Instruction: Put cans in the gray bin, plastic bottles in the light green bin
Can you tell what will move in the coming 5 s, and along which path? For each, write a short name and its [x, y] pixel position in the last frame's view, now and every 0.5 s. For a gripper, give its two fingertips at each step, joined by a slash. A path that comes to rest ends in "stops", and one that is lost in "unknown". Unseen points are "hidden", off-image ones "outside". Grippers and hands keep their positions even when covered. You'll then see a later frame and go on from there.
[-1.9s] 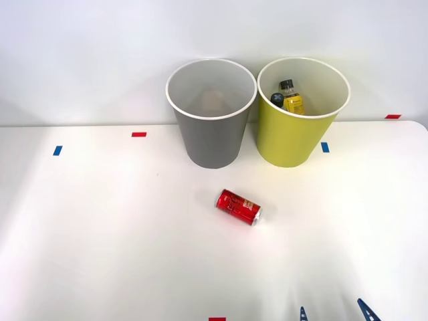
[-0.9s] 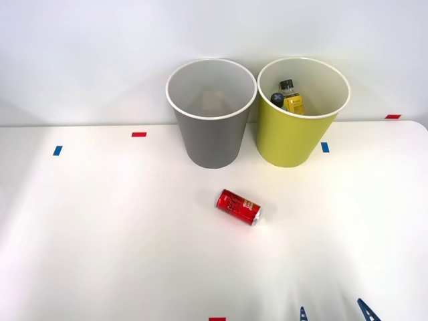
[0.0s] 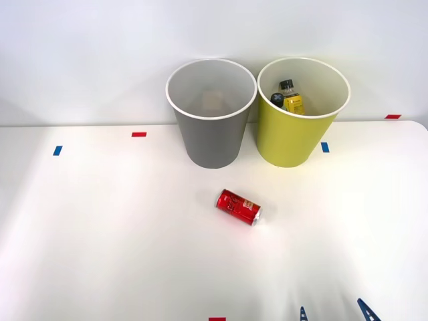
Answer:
robot's right gripper: [305, 310]/[358, 303] [305, 310]/[358, 303] [305, 310]/[358, 303] [305, 310]/[358, 303] [302, 305]/[353, 296] [294, 273]/[339, 262] [277, 250]/[319, 232] [265, 235]/[304, 207] [256, 238]/[279, 196] [241, 229]/[261, 189] [224, 218]/[244, 183]

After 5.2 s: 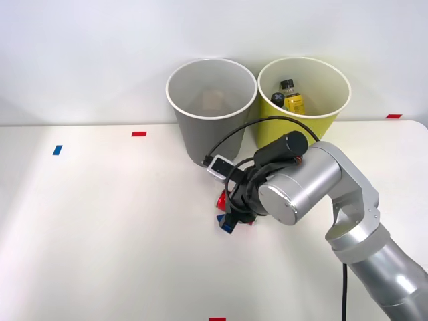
red soda can: [238, 207] [238, 207] [238, 207] [238, 207] [238, 207] [235, 200] [230, 186] [234, 166] [230, 135] [210, 93] [198, 68]
robot's right gripper: [220, 215]/[240, 182] [220, 216]/[241, 183] [221, 220]/[241, 186] [221, 220]/[241, 187] [227, 213]/[238, 195] [228, 206]/[228, 205] [220, 182]/[220, 181] [222, 157]/[223, 157] [217, 129]/[217, 128] [198, 73]/[199, 73] [188, 48]/[189, 48]

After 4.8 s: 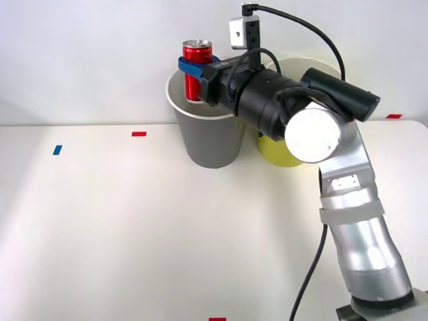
red soda can: [198, 72] [198, 63] [197, 56] hidden hidden hidden hidden hidden hidden hidden hidden
robot's right gripper: [189, 59]/[190, 58] [192, 44]/[193, 44] [189, 45]/[191, 44] [174, 47]/[212, 34] [184, 52]/[228, 38] [212, 73]/[259, 57] [249, 116]/[296, 104] [277, 161]/[324, 155] [296, 185]/[343, 181] [295, 192]/[341, 190] [295, 220]/[342, 219]

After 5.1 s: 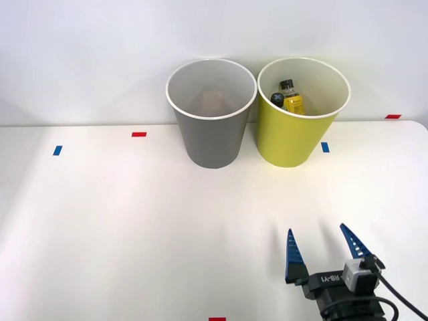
robot's right gripper: [293, 231]/[341, 227] [294, 264]/[343, 258] [290, 279]/[340, 274] stops

